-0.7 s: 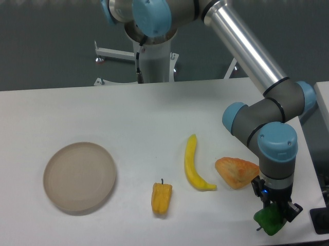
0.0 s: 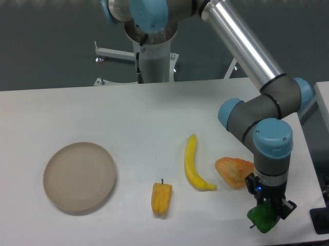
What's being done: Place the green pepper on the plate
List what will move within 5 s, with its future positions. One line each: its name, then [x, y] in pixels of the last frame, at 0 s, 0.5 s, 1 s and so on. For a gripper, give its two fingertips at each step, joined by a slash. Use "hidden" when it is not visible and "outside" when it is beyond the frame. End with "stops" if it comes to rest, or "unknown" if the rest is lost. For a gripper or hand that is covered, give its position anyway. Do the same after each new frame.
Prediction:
green pepper: [263, 217] [245, 206] [214, 187] [176, 171] [140, 169] [112, 172] [90, 175] [71, 177] stops
gripper: [272, 215]/[265, 209] [260, 206]/[252, 200] [223, 180]/[215, 175] [180, 166]/[172, 162] [150, 159]/[141, 156] [109, 171]/[101, 169] [84, 176]/[76, 173] [78, 174]/[70, 171] [79, 173]/[71, 170] [85, 175]/[66, 166] [98, 174]/[71, 163]

